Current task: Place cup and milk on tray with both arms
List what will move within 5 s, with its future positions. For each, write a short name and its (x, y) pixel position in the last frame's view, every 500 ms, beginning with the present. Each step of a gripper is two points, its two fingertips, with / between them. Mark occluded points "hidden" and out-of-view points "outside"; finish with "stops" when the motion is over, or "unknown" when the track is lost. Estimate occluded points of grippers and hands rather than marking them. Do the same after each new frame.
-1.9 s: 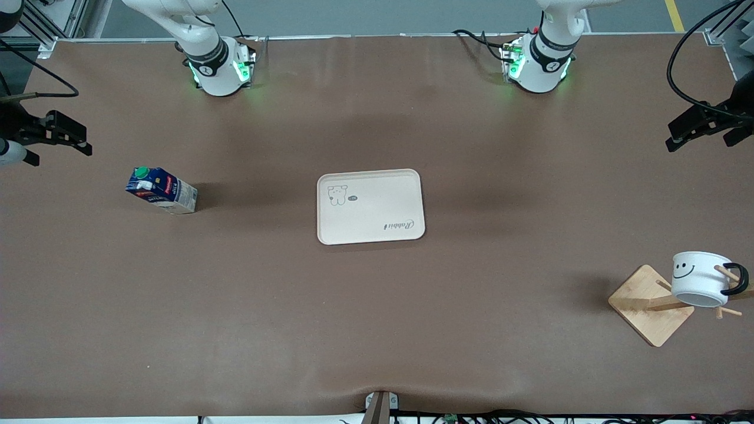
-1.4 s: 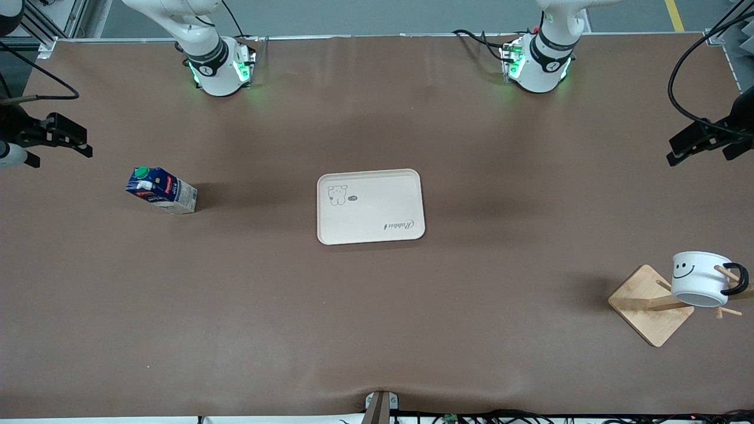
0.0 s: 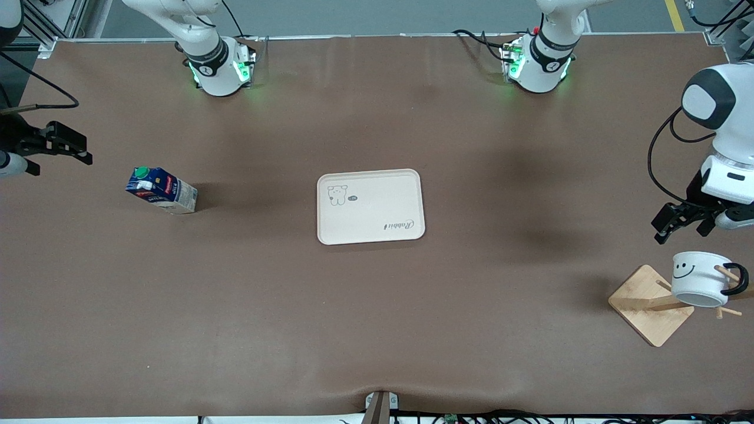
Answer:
white smiley mug: (706, 279) (706, 279) (706, 279) (708, 280) (704, 282) (686, 270) (626, 248) (536, 225) (454, 203) (409, 192) (405, 193)
robot's left gripper: (662, 241)/(701, 234) (680, 243)/(721, 236) (674, 256)/(711, 250) (684, 261)/(696, 259) (677, 264)/(680, 264) (663, 252)/(666, 252) (607, 225)/(610, 225) (515, 208)/(519, 208) (434, 186)/(437, 185) (390, 181)/(393, 180) (386, 181)/(388, 180)
robot's right gripper: (41, 171)/(89, 161) (42, 174)/(90, 164) (41, 175)/(89, 165) (41, 177)/(89, 167) (72, 198)/(114, 187) (80, 204)/(121, 193) (109, 219)/(144, 210) (109, 202)/(143, 195) (114, 189)/(147, 182) (128, 190)/(160, 184) (135, 187)/(158, 183)

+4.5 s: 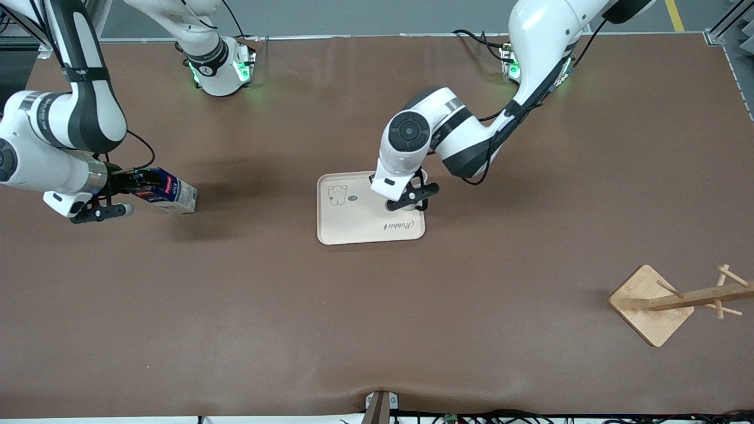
blue milk carton: (163, 191) (161, 188) (140, 177) (165, 173) (236, 167) (314, 168) (339, 183) hidden hidden (339, 193) (339, 193)
robot's left gripper: (391, 181)/(393, 180) (386, 181)/(389, 180) (383, 179)/(386, 178) (373, 191)/(397, 181) (432, 227)/(467, 213) (514, 240)/(555, 226) (596, 212)/(646, 201) (629, 185)/(684, 176) (649, 171)/(705, 165) (654, 148)/(708, 143) (658, 145)/(712, 139)
robot's right gripper: (128, 189)/(160, 183) (136, 188)/(159, 183) (107, 179)/(131, 173) (129, 178)/(155, 170) (217, 164)/(243, 157) (295, 166)/(321, 163) (325, 182)/(348, 179) (331, 189)/(353, 187) (323, 190)/(357, 188) (293, 175)/(332, 173) (191, 171)/(237, 174)

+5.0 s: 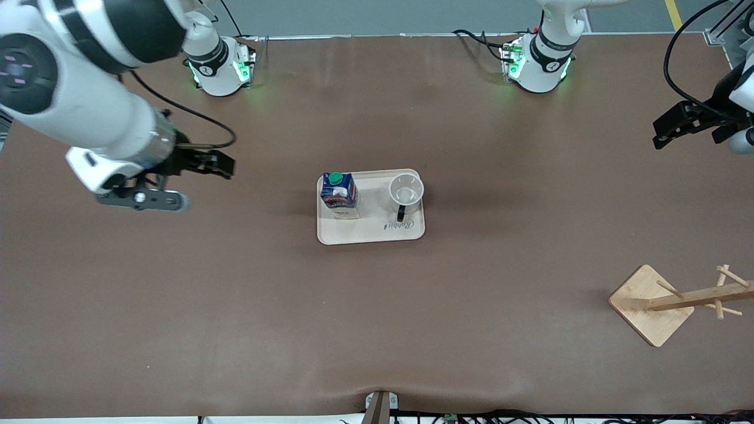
robot's right gripper: (181, 170)/(227, 173) (91, 172)/(137, 167) (52, 155)/(101, 145) (31, 155)/(81, 146) (37, 148)/(85, 139) (15, 149)/(67, 140) (14, 145)/(66, 137) (7, 144)/(60, 138) stops

